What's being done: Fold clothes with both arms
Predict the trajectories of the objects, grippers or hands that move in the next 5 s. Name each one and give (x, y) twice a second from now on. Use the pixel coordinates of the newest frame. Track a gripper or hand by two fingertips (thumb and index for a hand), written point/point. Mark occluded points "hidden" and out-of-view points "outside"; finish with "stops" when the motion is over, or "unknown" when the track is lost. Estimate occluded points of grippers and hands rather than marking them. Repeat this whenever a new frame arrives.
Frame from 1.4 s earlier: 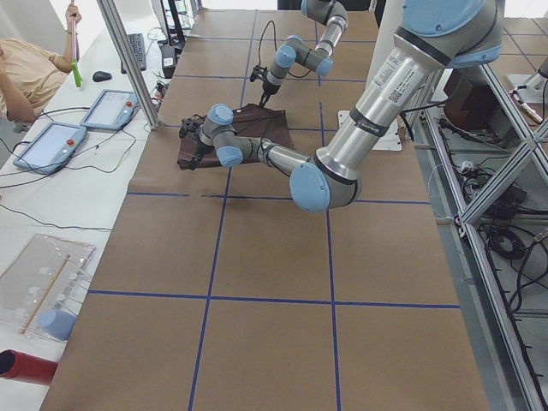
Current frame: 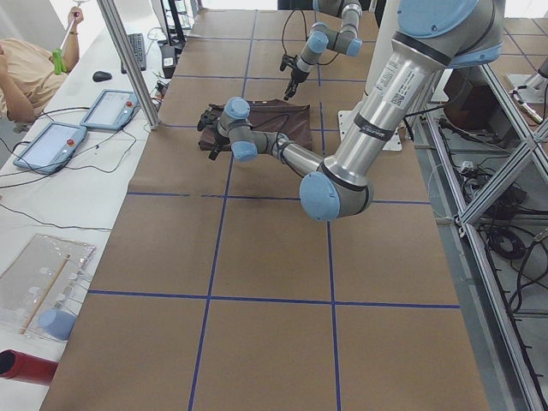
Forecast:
robot's left gripper: (212, 158)/(220, 142) (228, 154)/(236, 137) (230, 154)/(237, 137) (230, 155)/(237, 138) (230, 156)/(237, 138) (231, 156)/(238, 139) (231, 156)/(238, 138) (231, 156)/(238, 138) (231, 155)/(238, 137) (247, 148)/(251, 129) (281, 145)/(281, 128)
robot's right gripper: (285, 100)/(286, 95) (296, 104)/(297, 93) (304, 108)/(303, 103) (305, 107)/(304, 103) (307, 107)/(306, 104) (307, 107)/(306, 105) (305, 104)/(305, 104) (306, 98)/(306, 97) (306, 101)/(306, 95) (293, 92)/(293, 85) (283, 83)/(285, 77)

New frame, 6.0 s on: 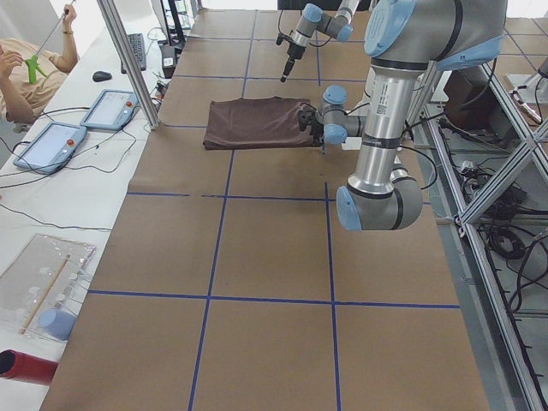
green-handled reacher stick: (45, 44) (41, 43) (37, 41) (33, 40) (31, 41) (30, 41) (29, 41) (26, 43) (21, 41) (17, 38) (17, 37)
hand on the left: (20, 63)/(23, 58) (22, 62)/(27, 61) (24, 62)/(31, 64) (26, 62)/(35, 67) (24, 63)/(32, 68) (21, 64)/(28, 69) (19, 65)/(24, 69) (15, 61)/(17, 69) (16, 57)/(19, 64) (17, 53)/(20, 58) (17, 51)/(22, 55)
hand on the right: (65, 12)/(68, 7) (59, 12)/(61, 6) (53, 11)/(54, 6) (48, 11)/(47, 5) (46, 11)/(45, 5) (45, 12)/(44, 5) (43, 12)/(42, 5) (40, 11)/(39, 4) (28, 19)/(25, 13) (15, 27)/(11, 22) (13, 29)/(8, 23)
robot's left gripper: (313, 146)/(311, 135) (314, 147)/(312, 136) (316, 146)/(314, 139) (315, 142)/(315, 142) (314, 139)/(314, 139) (312, 138)/(312, 138) (311, 138)/(311, 138) (308, 137)/(308, 137) stops
robot's right gripper: (282, 82)/(284, 76) (282, 82)/(284, 76) (282, 82)/(284, 76) (282, 82)/(284, 76) (282, 83)/(285, 77) (285, 87)/(291, 82) (294, 95)/(300, 89) (298, 99)/(304, 93) (299, 103)/(304, 96) (300, 105)/(304, 99) (302, 108)/(307, 101)

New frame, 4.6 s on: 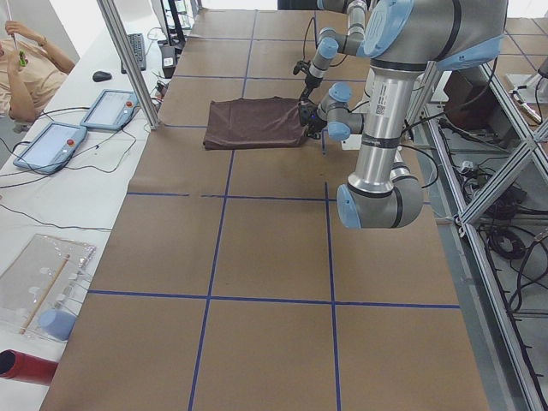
dark brown shirt: (257, 123) (257, 123) (257, 123) (258, 123) (258, 121) (263, 121) (272, 124) (282, 127) (279, 128) (276, 129) (274, 127)
green-handled reacher stick: (15, 38) (18, 36) (19, 35) (20, 34) (19, 34) (17, 35) (12, 35) (8, 36) (27, 36) (38, 37) (29, 36)
hand on the right: (11, 29)/(7, 24) (14, 29)/(8, 22) (15, 28)/(8, 21) (15, 27)/(8, 20) (14, 27)/(7, 20) (19, 29)/(12, 23) (28, 35)/(25, 29) (37, 41)/(37, 34) (34, 50)/(32, 44) (30, 55)/(28, 50) (28, 53)/(25, 48)
robot's left gripper: (307, 136)/(307, 135) (307, 135)/(307, 135) (307, 135)/(307, 134) (307, 135)/(307, 134) (308, 125)/(308, 124) (316, 103)/(316, 102) (323, 95)/(323, 94) (287, 106)/(287, 105) (259, 117)/(259, 117) (253, 130)/(253, 130) (253, 132)/(253, 132)
robot's right gripper: (300, 106)/(305, 99) (302, 108)/(307, 101) (303, 109)/(306, 104) (304, 108)/(304, 107) (301, 105)/(302, 105) (308, 87)/(308, 86) (317, 78)/(318, 77) (302, 87)/(302, 87) (283, 97)/(283, 96) (271, 99)/(272, 99) (265, 100)/(265, 100)

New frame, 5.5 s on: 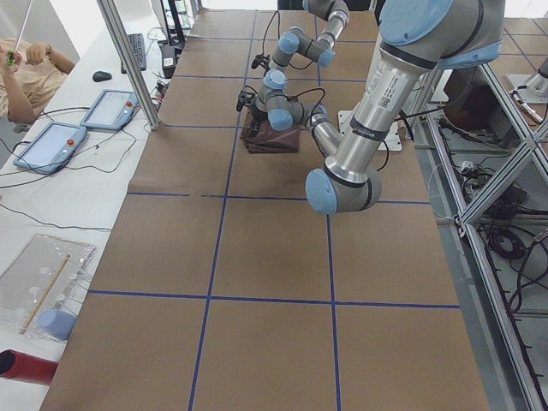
green-handled reacher stick: (21, 35) (28, 37) (30, 36) (31, 34) (30, 33) (25, 25) (20, 18) (15, 10) (24, 8) (33, 5) (33, 5)
hand on the left: (13, 54)/(19, 57) (17, 55)/(23, 58) (20, 54)/(28, 57) (18, 52)/(25, 53) (14, 49)/(20, 50) (11, 50)/(15, 48) (9, 52)/(9, 47) (7, 53)/(4, 46) (12, 47)/(7, 40) (18, 40)/(11, 34) (10, 37)/(4, 33)
hand on the right: (27, 51)/(23, 46) (26, 45)/(22, 42) (26, 44)/(23, 41) (24, 44)/(20, 40) (21, 43)/(17, 39) (20, 38)/(17, 33) (19, 32)/(16, 26) (19, 27)/(15, 20) (25, 24)/(22, 17) (32, 21)/(28, 14) (32, 21)/(28, 14)
robot's left gripper: (251, 136)/(253, 126) (247, 138)/(252, 122) (247, 139)/(252, 123) (247, 140)/(253, 125) (251, 145)/(255, 130) (250, 144)/(252, 130) (241, 150)/(243, 136) (226, 153)/(229, 139) (224, 147)/(230, 132) (217, 157)/(229, 142) (212, 203)/(227, 184)
robot's right gripper: (259, 102)/(263, 97) (264, 112)/(269, 102) (262, 116)/(266, 104) (245, 104)/(249, 92) (230, 88)/(236, 78) (229, 85)/(235, 75) (229, 85)/(235, 74) (230, 85)/(236, 74) (233, 71)/(237, 60) (242, 33)/(242, 24) (264, 5)/outside

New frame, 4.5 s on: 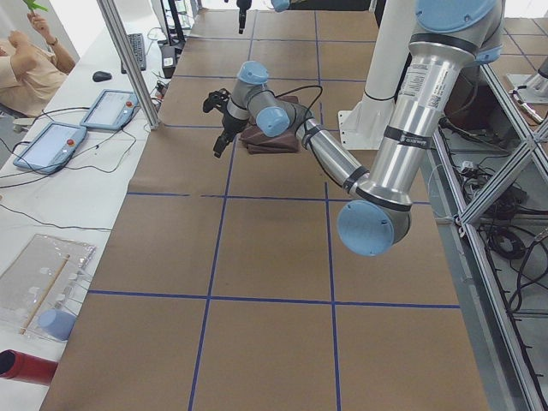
green-handled reacher stick: (33, 5) (33, 5) (33, 6) (31, 7) (30, 7) (29, 7) (29, 8) (29, 8) (29, 8) (26, 8) (23, 8)
robot's left gripper: (217, 156)/(229, 142) (212, 202)/(227, 183) (232, 271)/(242, 244) (259, 303)/(267, 273) (251, 307)/(260, 277) (251, 308)/(260, 278) (249, 306)/(259, 276) stops
robot's right gripper: (241, 34)/(241, 24) (263, 6)/outside (281, 5)/outside (283, 6)/outside (284, 6)/outside (281, 6)/outside stops

